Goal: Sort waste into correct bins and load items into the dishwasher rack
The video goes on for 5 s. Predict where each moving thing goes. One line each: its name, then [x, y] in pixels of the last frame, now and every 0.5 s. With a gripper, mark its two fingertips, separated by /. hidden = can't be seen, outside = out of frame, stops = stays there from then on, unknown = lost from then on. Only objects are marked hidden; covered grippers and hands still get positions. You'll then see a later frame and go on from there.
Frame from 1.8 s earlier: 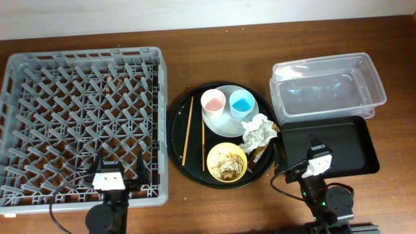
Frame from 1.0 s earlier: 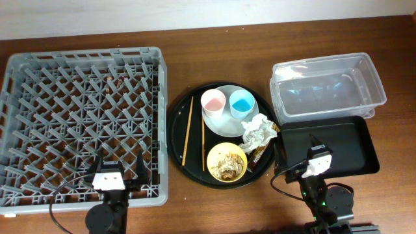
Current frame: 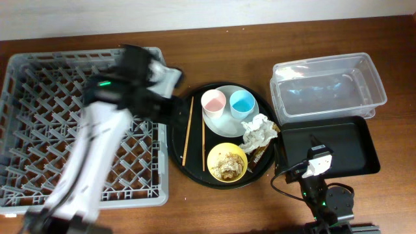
wooden chopstick: [188, 131] [188, 131] [188, 131] [188, 131] [188, 132] [152, 122] [151, 126] stops
wooden chopstick: [203, 136] [203, 136] [203, 136] [203, 136] [203, 136] [203, 136] [203, 136] [203, 136] [203, 136] [198, 140] [194, 144]
robot's left gripper: [175, 114]/[189, 117] [184, 123]/[195, 126] [189, 127]/[196, 128] [185, 130]/[192, 130] [189, 132]/[189, 132] [143, 114]/[143, 114] [148, 121]/[156, 120] [194, 128]/[199, 129] [197, 135]/[205, 135] [200, 139]/[207, 139] [172, 110]/[172, 110]

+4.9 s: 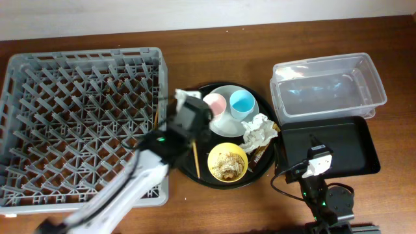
wooden chopstick: [194, 144] [193, 144] [192, 144] [194, 143] [188, 136] [159, 121] [153, 115] stops
robot's left gripper: [197, 120]/[197, 120] [189, 135]/[198, 135] [194, 139]/[203, 138] [187, 139]/[193, 139] [183, 102]/[183, 102] [156, 104]/[156, 104] [143, 100]/[156, 100] [196, 105]/[207, 106] [225, 115]/[236, 121] [213, 111]/[224, 117] [216, 109]/[216, 109]

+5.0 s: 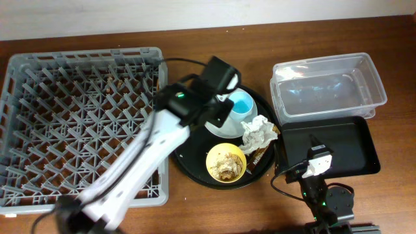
pink cup: hidden [202, 98] [209, 104] [217, 110] [219, 114] [223, 108] [201, 80] [147, 85] [143, 95] [144, 99] [144, 99]
robot's left gripper: [217, 106]/[217, 106] [198, 105]/[198, 105] [203, 110]/[203, 110] [215, 120]/[215, 120] [219, 124]/[219, 124] [195, 99]/[199, 108] [94, 103]/[125, 97] stops
robot's right gripper: [276, 145]/[308, 136] [270, 155]/[297, 142] [251, 135]/[261, 106] [233, 136]/[228, 106] [228, 130]/[225, 104] [221, 119]/[225, 104] [190, 77]/[207, 70] [140, 94]/[153, 85] [156, 96]/[175, 83] [234, 112]/[242, 108] [231, 113]/[235, 111]

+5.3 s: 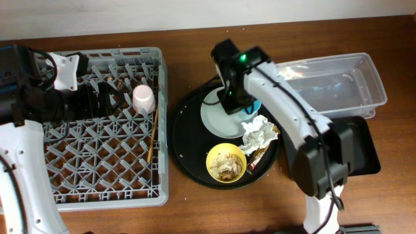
blue cup: [248, 103] [234, 100] [222, 101] [219, 105] [195, 104] [139, 107] [122, 124] [127, 132] [128, 130] stops
robot's left gripper: [92, 104]/[124, 98] [137, 81]/[152, 88] [212, 106]/[211, 127] [213, 109]/[212, 123] [211, 105]/[210, 119] [97, 111]/[118, 106] [107, 128]/[125, 123] [108, 129]/[130, 122] [236, 165]/[248, 173] [235, 136]/[246, 143] [191, 106]/[211, 110]
robot's right gripper: [235, 107]/[235, 107] [259, 94]/[260, 93] [233, 115]/[233, 114] [245, 110]/[243, 96] [229, 125]/[229, 124] [284, 104]/[312, 94] stops

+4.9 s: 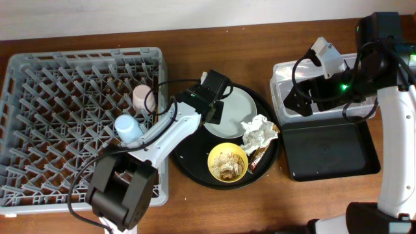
crumpled white napkin: [259, 135] [259, 135] [258, 136] [327, 89] hidden hidden hidden [322, 94] stops
brown snack wrapper: [262, 150] [262, 150] [261, 150] [309, 106] hidden hidden hidden [327, 106] stops
yellow bowl: [228, 162] [228, 162] [228, 161] [228, 161] [228, 161] [239, 158] [253, 154] [282, 146] [336, 131] [333, 129] [303, 136]
food scraps: [228, 166] [228, 166] [228, 166] [228, 166] [228, 166] [239, 162] [253, 158] [283, 150] [337, 142] [332, 152] [335, 152]
robot's left gripper: [197, 108]/[215, 111] [112, 109]/[158, 109] [108, 131]/[154, 132] [102, 154]/[148, 156] stops
robot's right gripper: [285, 104]/[314, 94] [243, 117]/[270, 121] [250, 135]/[267, 146] [312, 82]/[313, 82] [281, 99]/[305, 107] [205, 177]/[218, 166] [210, 175]/[215, 172] [266, 139]/[266, 139] [324, 121]/[324, 121] [351, 117]/[351, 117] [341, 126]/[341, 127]

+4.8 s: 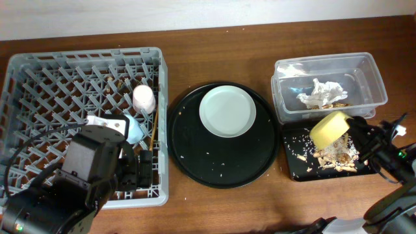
yellow bowl: [330, 129] [262, 146] [203, 161] [203, 161] [203, 161] [174, 119] [136, 69] [124, 73] [115, 76] [114, 78] [112, 79]
robot's left gripper: [102, 154]/[148, 156] [102, 154]/[148, 156] [103, 154]/[148, 156] [103, 137]/[149, 137] [215, 168]/[227, 173] [218, 173]/[218, 173] [140, 53]/[140, 53] [88, 78]/[84, 66] [131, 63]/[131, 63] [156, 65]/[191, 65] [251, 125]/[260, 129]
robot's right gripper: [348, 120]/[348, 120] [273, 132]/[273, 132] [234, 128]/[249, 127] [399, 144]/outside stops

